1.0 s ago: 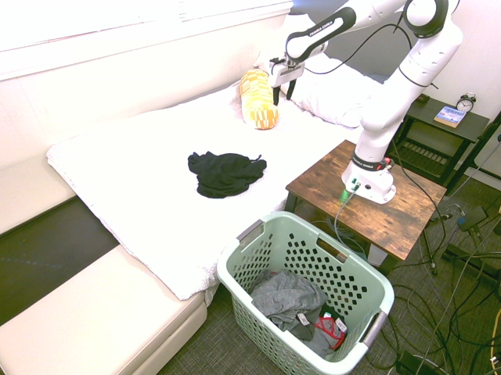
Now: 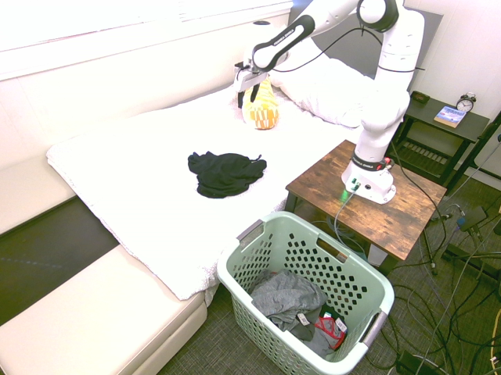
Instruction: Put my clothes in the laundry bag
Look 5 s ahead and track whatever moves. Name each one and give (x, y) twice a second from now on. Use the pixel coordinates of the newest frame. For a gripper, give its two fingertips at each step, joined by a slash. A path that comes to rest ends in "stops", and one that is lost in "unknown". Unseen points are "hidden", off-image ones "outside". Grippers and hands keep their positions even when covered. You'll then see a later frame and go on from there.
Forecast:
black garment: (226, 173) (226, 173) (226, 173) (226, 174) (226, 174) (225, 174) (220, 171) (212, 165) (208, 165) (221, 181) (300, 217)
robot gripper: (240, 109)/(252, 102) (239, 137)/(247, 131) (239, 165)/(242, 159) (237, 172)/(239, 166) (235, 175)/(237, 170) (233, 177)/(234, 174) (226, 166)/(227, 164) (214, 147)/(216, 145) (211, 132)/(212, 130) (236, 132)/(234, 130) (317, 167)/(314, 165)

